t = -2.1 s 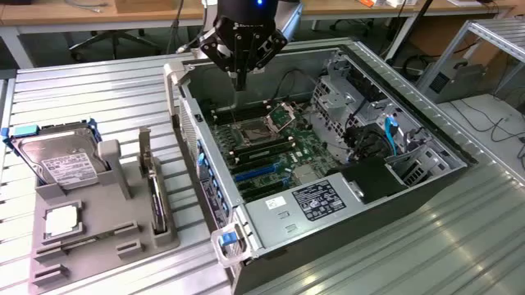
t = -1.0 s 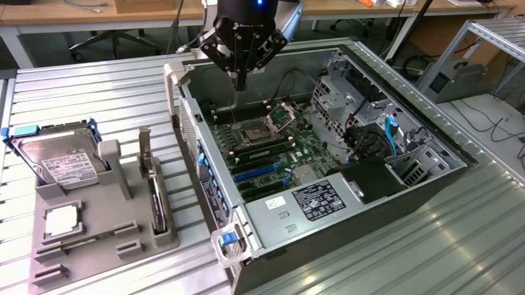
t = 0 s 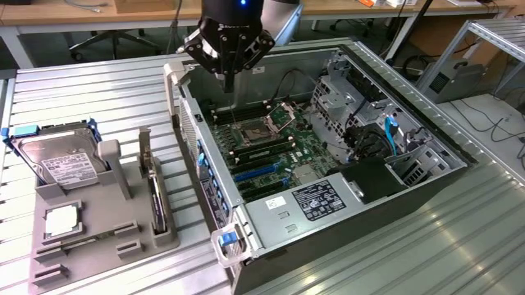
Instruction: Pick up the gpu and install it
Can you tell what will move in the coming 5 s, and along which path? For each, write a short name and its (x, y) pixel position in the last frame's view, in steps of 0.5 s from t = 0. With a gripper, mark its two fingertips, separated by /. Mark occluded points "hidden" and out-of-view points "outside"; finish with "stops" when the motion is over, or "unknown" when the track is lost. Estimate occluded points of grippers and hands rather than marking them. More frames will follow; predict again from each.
gripper: (226, 86)/(226, 86) (214, 88)/(213, 88) (204, 90)/(203, 90) (194, 91)/(194, 91) (185, 93)/(185, 93) (177, 94)/(177, 94) (168, 96)/(168, 96) (157, 98)/(157, 98) (148, 99)/(148, 99) (140, 100)/(139, 100) (137, 101)/(137, 101)

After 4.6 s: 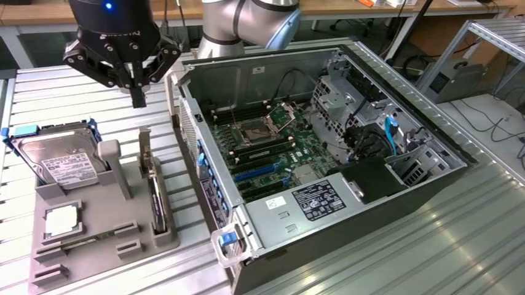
gripper: (139, 101)/(138, 101) (137, 101)/(137, 101) (137, 102)/(137, 102) (138, 107)/(137, 107) (137, 115)/(137, 115) (137, 122)/(136, 122) (136, 126)/(136, 126) (136, 133)/(135, 133) (136, 138)/(135, 138) stops

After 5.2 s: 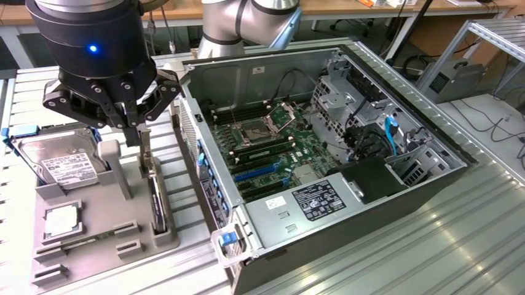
gripper: (136, 138)/(135, 138) (136, 138)/(135, 139) (147, 136)/(124, 140) (151, 135)/(119, 141) (152, 138)/(120, 144) (153, 143)/(122, 149) (154, 148)/(124, 154) (156, 153)/(126, 158) (157, 158)/(128, 163) (158, 161)/(129, 166) (158, 163)/(131, 169)

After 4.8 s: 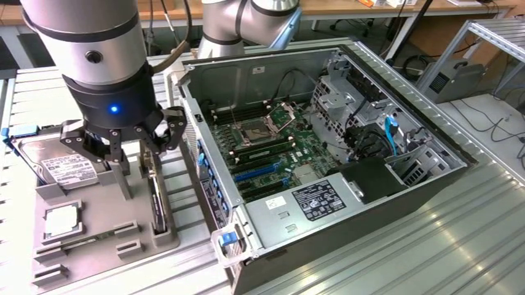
gripper: (158, 162)/(130, 168) (159, 165)/(131, 171) (160, 168)/(132, 173) (161, 168)/(134, 173) (163, 170)/(136, 176) (164, 173)/(138, 178) (166, 175)/(140, 180) (167, 178)/(142, 183) (168, 180)/(143, 186) (169, 184)/(144, 189) (170, 187)/(146, 192)

